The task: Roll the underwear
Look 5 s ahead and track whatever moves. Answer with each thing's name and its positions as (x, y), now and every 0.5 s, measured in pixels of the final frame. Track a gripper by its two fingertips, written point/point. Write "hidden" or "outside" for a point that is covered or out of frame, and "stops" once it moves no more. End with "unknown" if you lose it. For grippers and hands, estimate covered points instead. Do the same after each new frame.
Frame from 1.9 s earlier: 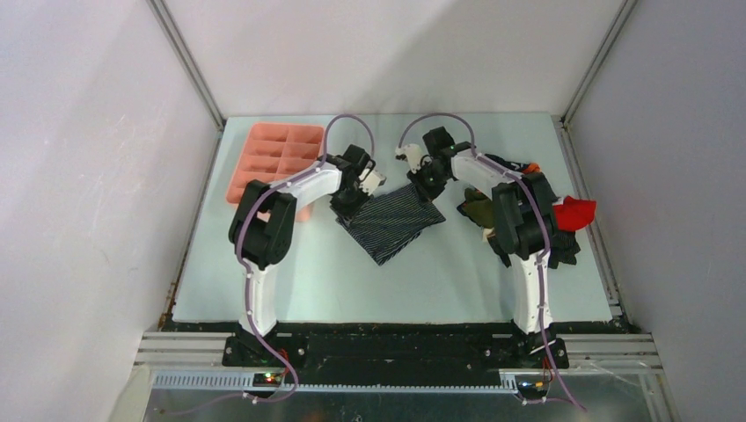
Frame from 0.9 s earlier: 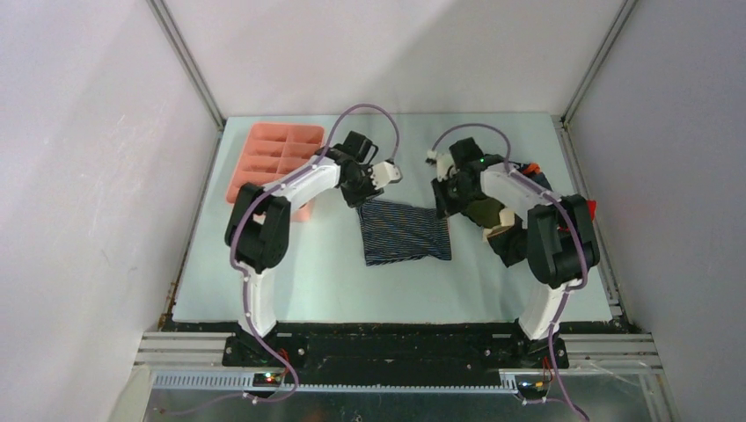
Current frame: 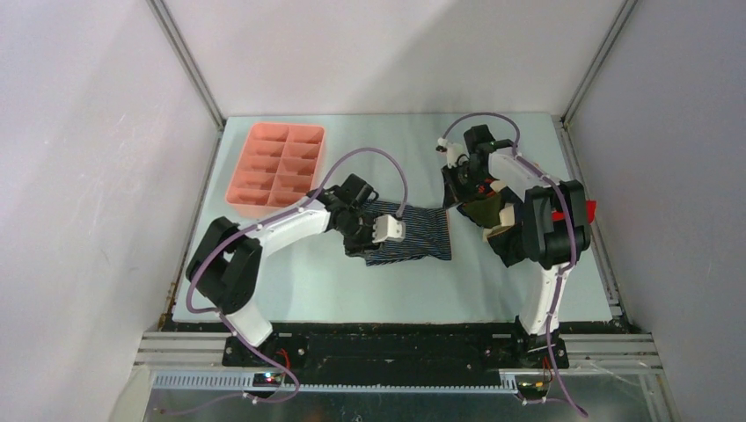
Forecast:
robot's left gripper: (369, 243)/(368, 257) (377, 258)/(372, 273) (372, 261)/(371, 263) (371, 262)/(371, 262) (371, 262)/(371, 262) (371, 262)/(371, 262) (371, 261)/(371, 261) (363, 256)/(363, 256) (363, 258)/(363, 258) (377, 229)/(377, 229) (381, 213)/(381, 213)
robot's right gripper: (444, 208)/(444, 208) (450, 207)/(450, 207) (453, 211)/(453, 211) (450, 248)/(453, 232) (446, 260)/(446, 250) (445, 258)/(445, 248) (445, 256)/(444, 249) (447, 259)/(447, 259) (449, 272)/(449, 272) (452, 255)/(452, 255) (453, 244)/(453, 244)

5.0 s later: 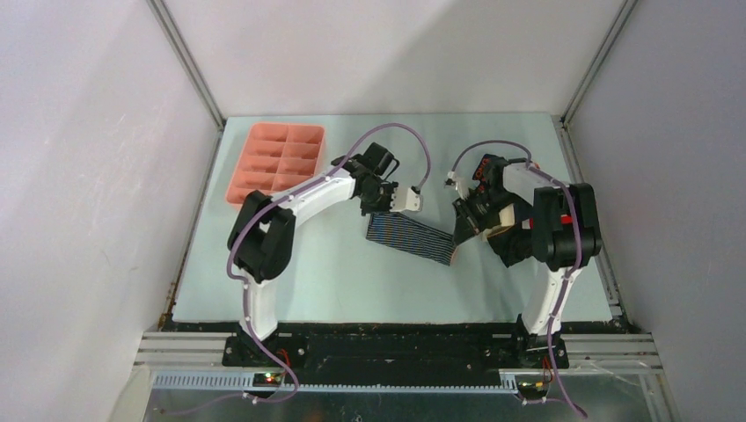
navy striped underwear: (410, 238) (410, 232) (409, 224) (408, 217) (408, 214) (410, 214) (409, 215) (404, 220) stops
robot's left gripper: (381, 212)/(381, 212) (382, 205)/(382, 205) (380, 200)/(380, 200) (379, 197)/(379, 197) (377, 183)/(378, 191) (372, 184)/(380, 191) (372, 234)/(379, 238) (372, 200)/(379, 206) (373, 217)/(375, 237) (396, 250)/(391, 267) (409, 252)/(403, 266)
robot's right gripper: (453, 244)/(453, 244) (453, 238)/(453, 238) (449, 224)/(449, 224) (448, 213)/(448, 213) (447, 204)/(454, 201) (442, 189)/(451, 184) (438, 215)/(448, 212) (416, 253)/(430, 256) (447, 214)/(461, 199) (437, 234)/(437, 234) (429, 253)/(429, 253)

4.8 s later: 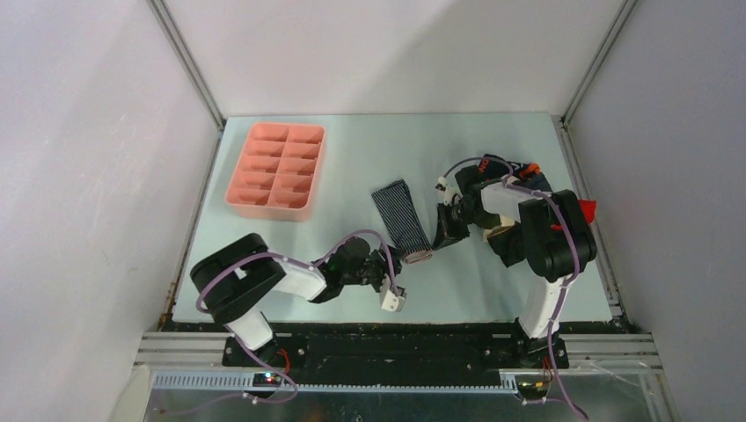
navy striped underwear: (402, 222) (402, 221) (402, 220) (403, 222) (403, 223) (403, 225) (402, 225) (402, 232) (404, 243) (401, 252) (398, 257)
robot's left gripper: (406, 253)/(400, 268) (411, 253)/(406, 264) (413, 258)/(413, 258) (414, 258)/(414, 258) (414, 261)/(414, 261) (412, 258)/(412, 258) (408, 258)/(408, 258) (408, 255)/(408, 255) (407, 272)/(407, 272) (399, 279)/(399, 279) (388, 279)/(388, 279)
robot's right gripper: (433, 248)/(433, 248) (424, 258)/(424, 258) (429, 262)/(431, 262) (428, 289)/(432, 264) (418, 279)/(421, 255) (416, 276)/(418, 254) (414, 260)/(415, 250) (415, 253)/(415, 253) (415, 272)/(415, 272) (410, 282)/(410, 282) (400, 284)/(400, 284)

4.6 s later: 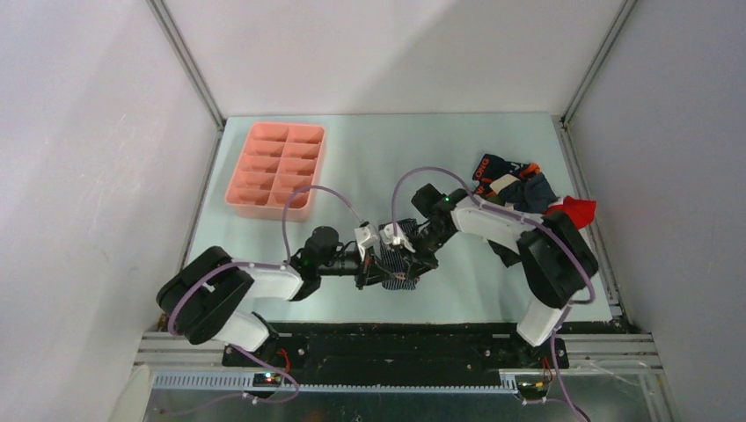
robot's left gripper: (395, 277)/(395, 277) (388, 281)/(388, 281) (383, 276)/(387, 282) (384, 265)/(386, 279) (382, 278)/(378, 292) (379, 271)/(376, 279) (387, 268)/(386, 270) (397, 280)/(396, 282) (401, 283)/(400, 284) stops
robot's right gripper: (405, 281)/(405, 281) (399, 287)/(399, 287) (400, 289)/(400, 289) (391, 277)/(391, 277) (388, 275)/(388, 275) (388, 275)/(388, 275) (389, 266)/(396, 270) (445, 222)/(466, 194) (429, 310)/(427, 283) (415, 299)/(415, 272) (413, 296)/(412, 276)

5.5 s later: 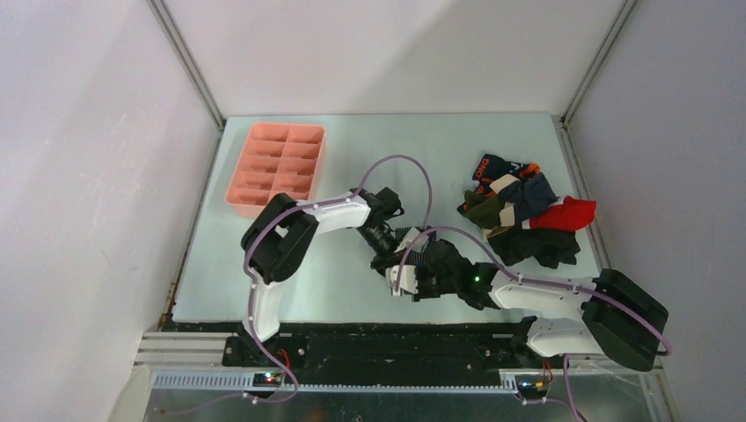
navy striped underwear: (410, 258) (411, 262) (411, 263) (412, 263) (413, 262) (413, 262) (416, 261) (421, 258) (424, 265) stops
robot's left gripper: (400, 284)/(400, 285) (407, 287)/(406, 287) (405, 281)/(406, 282) (391, 251)/(395, 253) (401, 278)/(400, 290) (404, 276)/(401, 289) (407, 280)/(407, 281) (413, 280)/(413, 280) (417, 283)/(417, 283) (417, 292)/(417, 292) (416, 290)/(416, 290)
robot's right gripper: (410, 284)/(410, 284) (419, 286)/(419, 286) (415, 282)/(415, 282) (417, 280)/(417, 280) (417, 280)/(417, 280) (417, 280)/(417, 280) (417, 280)/(418, 280) (463, 202)/(488, 185) (454, 304)/(454, 278) (435, 303)/(432, 279) (430, 295)/(430, 292)

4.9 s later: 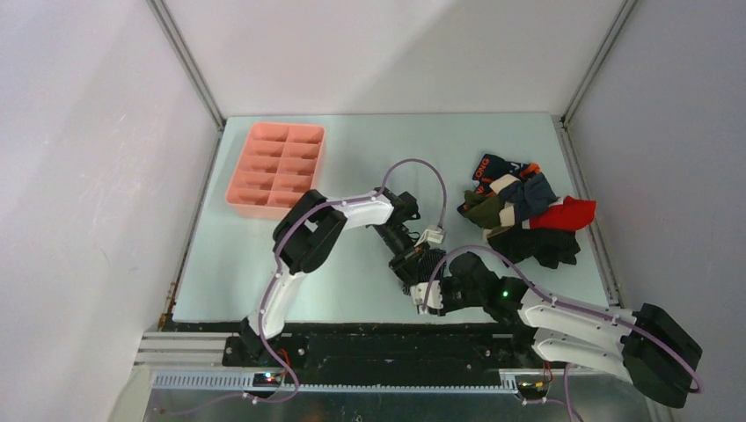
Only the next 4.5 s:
robot's left gripper: (416, 291)/(416, 291) (408, 272)/(409, 276) (400, 239)/(402, 252) (414, 263)/(408, 284) (414, 273)/(407, 288) (415, 270)/(415, 270) (418, 269)/(418, 269) (422, 281)/(422, 281) stops
robot's right gripper: (431, 299)/(430, 290) (430, 282)/(430, 282) (430, 279)/(430, 279) (430, 276)/(430, 276) (430, 276)/(430, 276) (431, 275)/(431, 275) (451, 219)/(470, 194) (461, 295)/(464, 272) (435, 301)/(432, 278) (432, 286)/(430, 271)

